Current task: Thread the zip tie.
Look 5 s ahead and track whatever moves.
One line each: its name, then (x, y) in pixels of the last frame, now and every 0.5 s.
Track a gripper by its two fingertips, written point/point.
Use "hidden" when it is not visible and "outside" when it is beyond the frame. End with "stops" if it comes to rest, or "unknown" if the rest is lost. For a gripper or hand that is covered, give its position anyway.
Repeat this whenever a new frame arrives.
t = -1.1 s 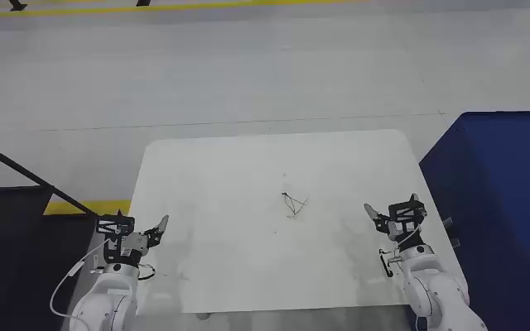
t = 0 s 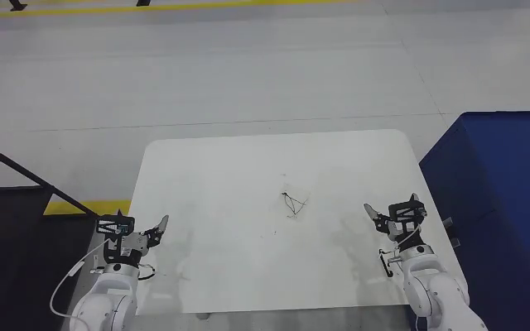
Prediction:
robot's right gripper: (363, 206)/(413, 196) (366, 204)/(418, 193) (310, 177)/(346, 150) (299, 183)/(331, 153) (271, 200)/(290, 172) (273, 201)/(293, 185) (283, 210)/(290, 203) (284, 204)/(293, 196) (283, 204)/(290, 198) stops

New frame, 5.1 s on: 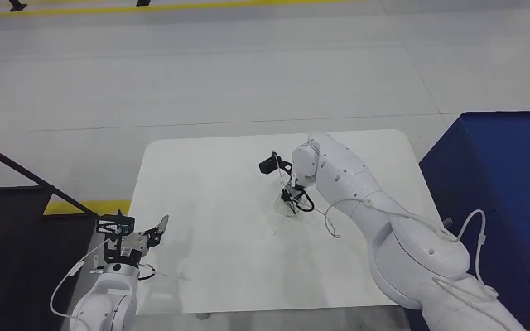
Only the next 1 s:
robot's right gripper: (283, 205)/(289, 201) (286, 207)/(286, 207) (276, 200)/(277, 200)

